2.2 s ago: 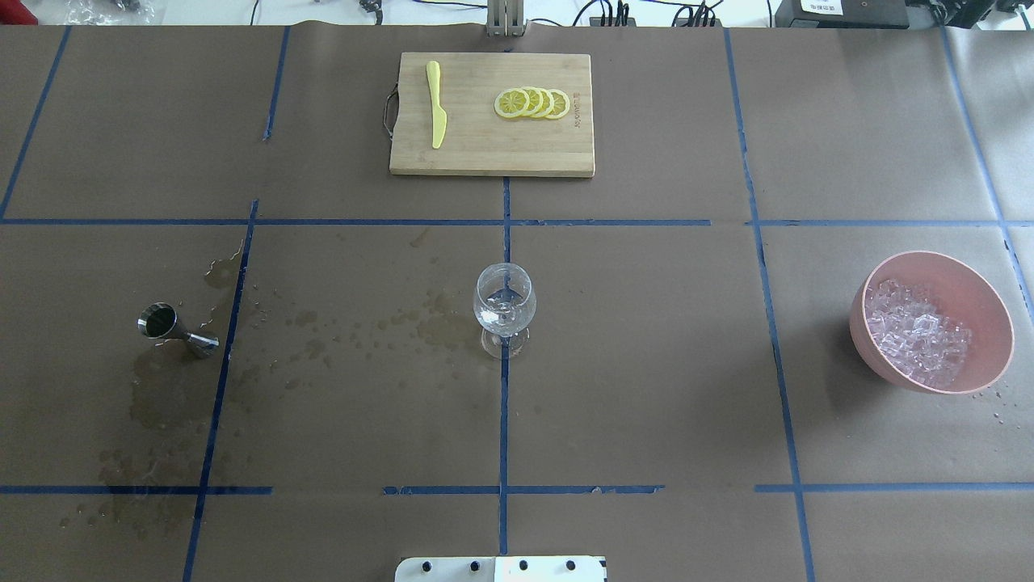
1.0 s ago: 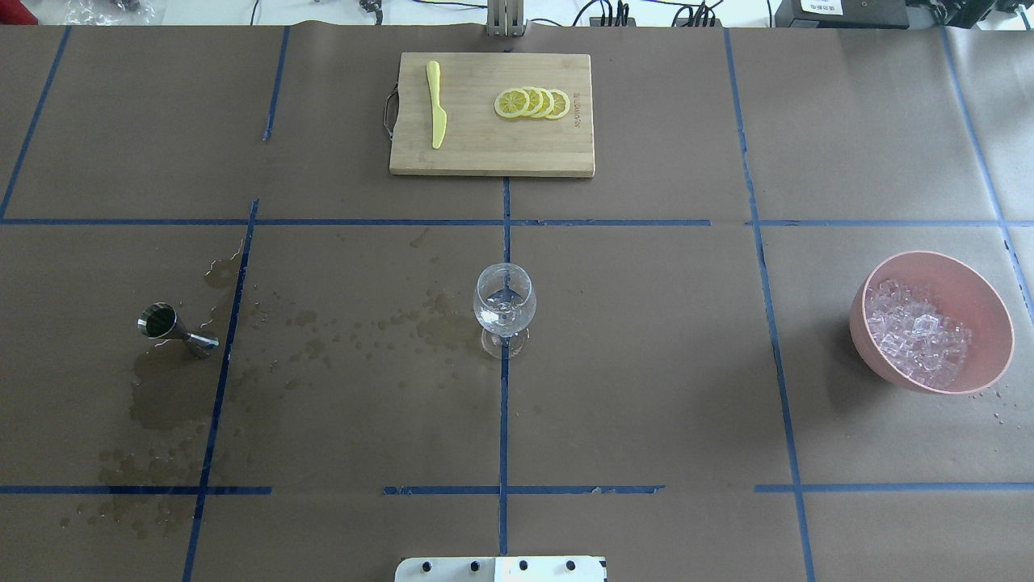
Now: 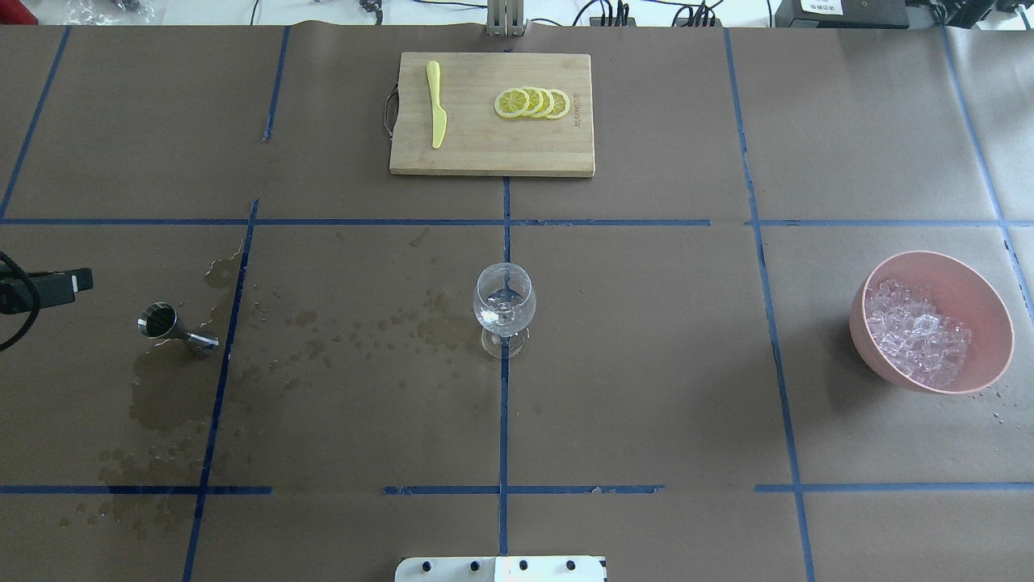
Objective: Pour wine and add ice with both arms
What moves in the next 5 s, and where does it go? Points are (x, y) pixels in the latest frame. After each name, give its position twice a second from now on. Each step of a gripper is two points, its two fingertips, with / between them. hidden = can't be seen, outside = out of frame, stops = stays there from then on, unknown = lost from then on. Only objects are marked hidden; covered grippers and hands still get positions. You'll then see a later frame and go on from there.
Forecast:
robot's left gripper: (21, 276)/(92, 281) (85, 343)/(154, 340) (130, 367)/(193, 362) (132, 351)/(194, 346) (148, 337)/(206, 332) (149, 327)/(205, 323) (150, 337)/(205, 333) (156, 339)/(205, 337) (164, 339)/(207, 337) stops
robot's right gripper: outside outside outside outside outside (1006, 158)/outside (997, 162)/outside stops

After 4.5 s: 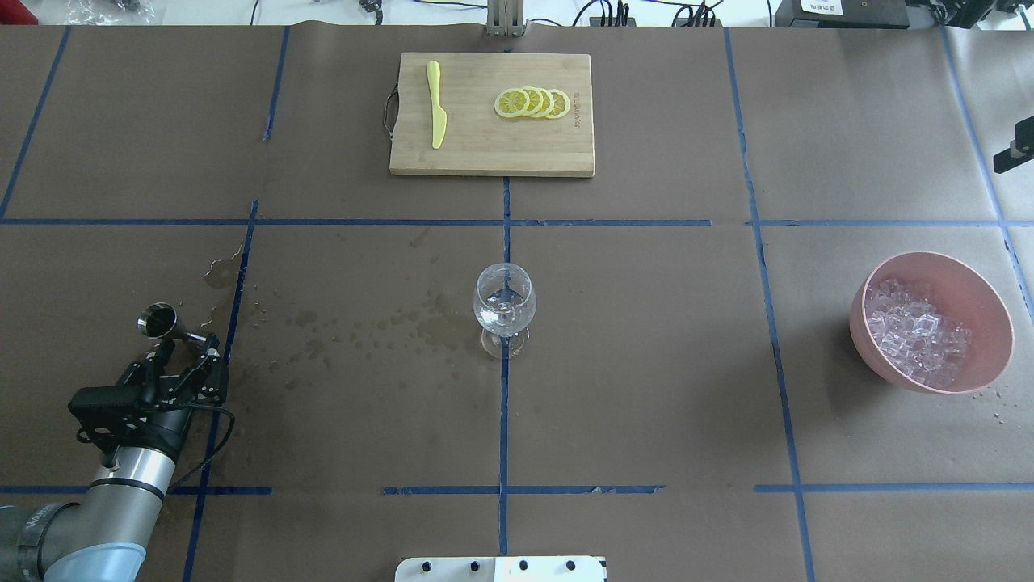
steel jigger: (175, 330) (175, 330) (175, 330) (175, 330) (174, 325) (175, 309) (192, 267) (223, 199) (268, 165) (324, 155) (365, 161)
robot's left gripper: (173, 340)/(215, 338) (172, 336)/(212, 334) (167, 331)/(207, 329) (169, 329)/(203, 327) (179, 324)/(193, 323) (184, 313)/(198, 312) (190, 276)/(205, 275) (221, 198)/(237, 197) (274, 157)/(292, 159) (332, 158)/(350, 161) (371, 169)/(388, 174)
robot's right gripper: (998, 167)/outside (998, 167)/outside (998, 168)/outside (999, 168)/outside (999, 168)/outside (999, 168)/outside (998, 163)/outside (996, 161)/outside (992, 161)/outside (987, 161)/outside (957, 177)/(1023, 193)

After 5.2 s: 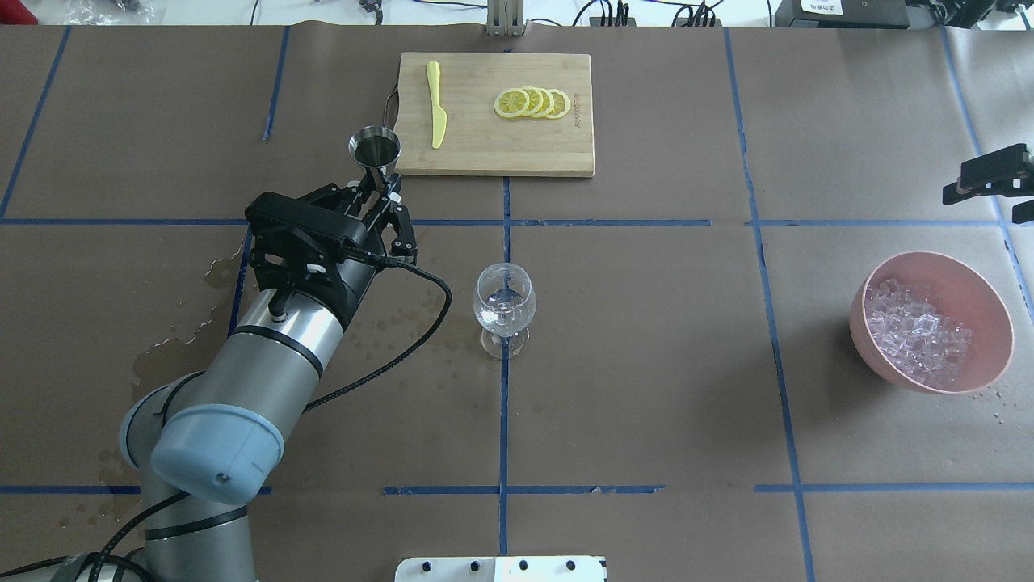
steel jigger: (380, 167) (408, 198) (430, 220) (439, 236) (447, 253) (445, 257) (443, 258) (439, 255) stops
robot's left gripper: (379, 174)/(396, 180) (406, 207)/(422, 214) (421, 222)/(436, 232) (418, 230)/(432, 241) (430, 244)/(442, 256) (433, 246)/(443, 258) (436, 240)/(443, 252) (435, 236)/(441, 248) stops
robot's right gripper: (948, 195)/(1012, 212) (939, 224)/(1003, 240) (943, 252)/(1010, 267) (942, 263)/(1009, 277) stops

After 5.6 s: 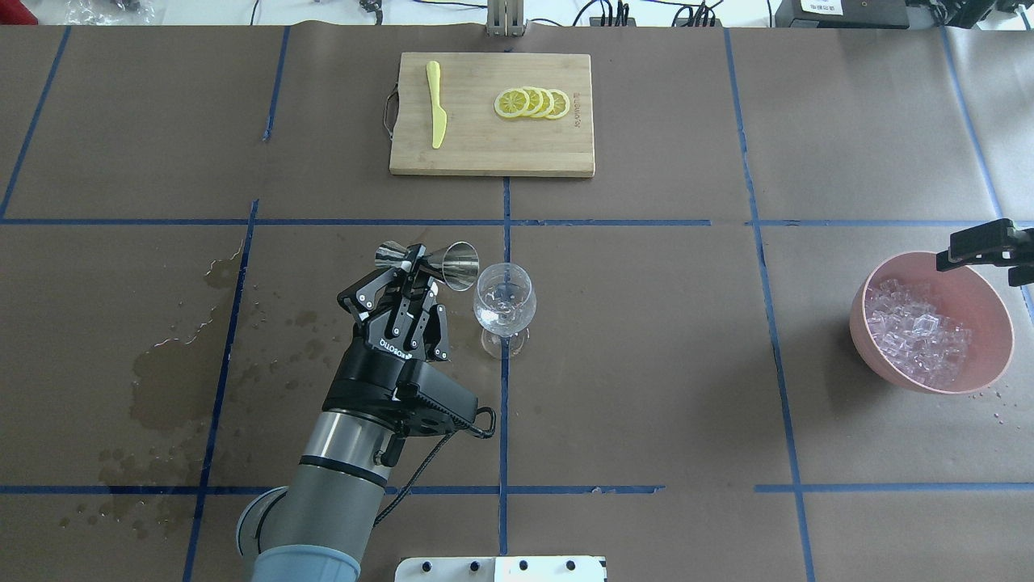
steel jigger: (433, 264) (420, 239) (407, 215) (394, 191) (273, 201) (174, 218) (125, 245) (103, 255) (94, 256) (84, 258) (80, 259)
robot's left gripper: (420, 247)/(431, 257) (405, 240)/(420, 249) (397, 227)/(413, 236) (381, 182)/(398, 192) (287, 170)/(305, 181) (164, 218)/(182, 228) (129, 248)/(146, 256) (113, 250)/(129, 257) (98, 252)/(115, 259) (94, 253)/(111, 260) (90, 254)/(107, 261)
robot's right gripper: (940, 264)/(1007, 277) (939, 262)/(1006, 276) (939, 262)/(1006, 275) (939, 262)/(1006, 275) (939, 262)/(1006, 275) (939, 261)/(1006, 275) (939, 265)/(1007, 278) (945, 282)/(1015, 291) (929, 301)/(997, 309) (918, 310)/(984, 320) (908, 320)/(973, 332)

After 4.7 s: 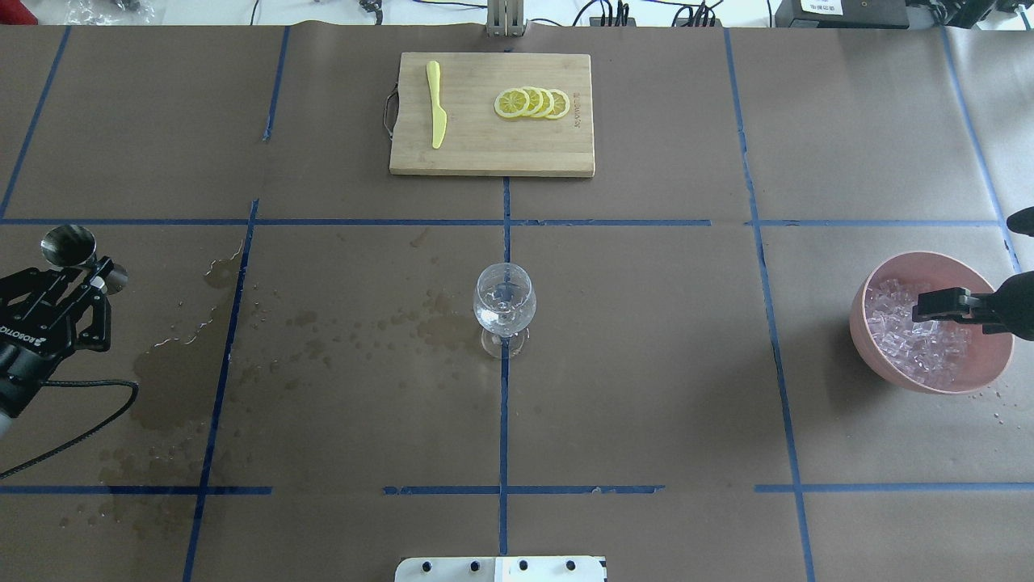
steel jigger: (81, 259) (79, 260) (78, 261) (76, 262) (82, 269) (88, 276) (102, 287) (125, 300) (148, 314) (161, 317) (170, 317)
clear ice cube: (914, 327) (914, 327) (914, 327) (914, 327) (914, 327) (914, 327) (917, 321) (923, 310) (929, 299) stops
robot's left gripper: (93, 253)/(110, 260) (89, 254)/(106, 261) (86, 256)/(103, 263) (86, 258)/(103, 265) (88, 264)/(104, 270) (97, 275)/(113, 281) (109, 284)/(125, 290) (135, 306)/(149, 311) (161, 319)/(174, 322) (175, 316)/(188, 318) (180, 315)/(195, 317)
robot's right gripper: (916, 314)/(981, 325) (903, 321)/(966, 332) (898, 320)/(953, 330) (904, 322)/(940, 329) (909, 323)/(936, 328) (914, 324)/(934, 327) (920, 320)/(936, 322) (932, 303)/(948, 306) (931, 291)/(946, 295) stops

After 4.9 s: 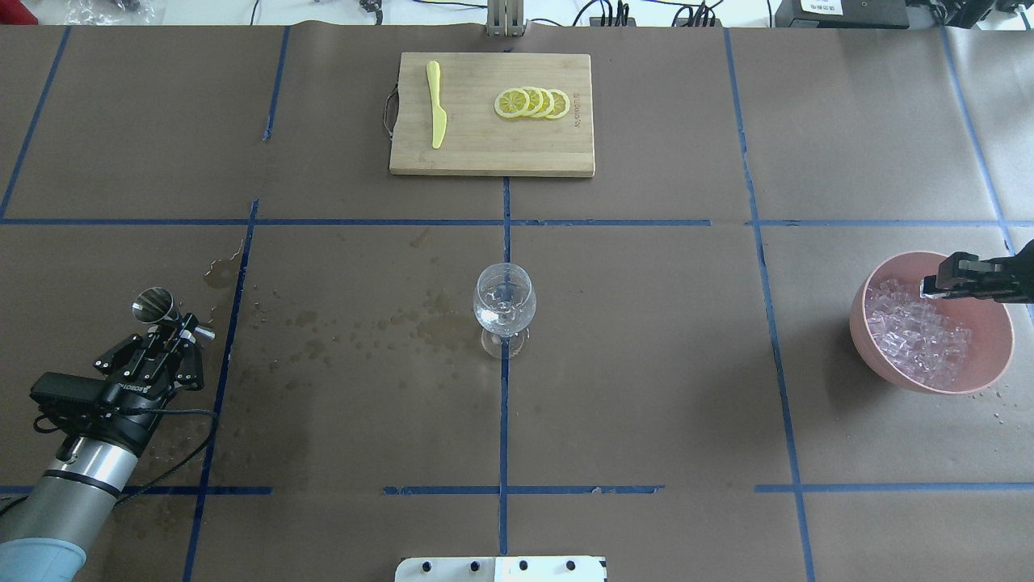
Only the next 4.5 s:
clear ice cube: (926, 293) (927, 291) (927, 289) (927, 277) (927, 266) (871, 235) (778, 190) (693, 188) (613, 206) (564, 222)
robot's left gripper: (180, 315)/(194, 317) (174, 315)/(201, 319) (161, 318)/(211, 326) (174, 334)/(231, 348) (153, 351)/(209, 369) (142, 379)/(195, 402) (130, 404)/(181, 431) (100, 395)/(155, 417) (85, 411)/(143, 432) (72, 416)/(131, 434)
robot's right gripper: (926, 285)/(941, 289) (927, 283)/(943, 287) (928, 282)/(943, 286) (929, 277)/(944, 280) (935, 261)/(949, 265) (898, 233)/(912, 238) (783, 170)/(798, 178) (660, 170)/(678, 179) (594, 197)/(611, 204) (556, 209)/(574, 216)

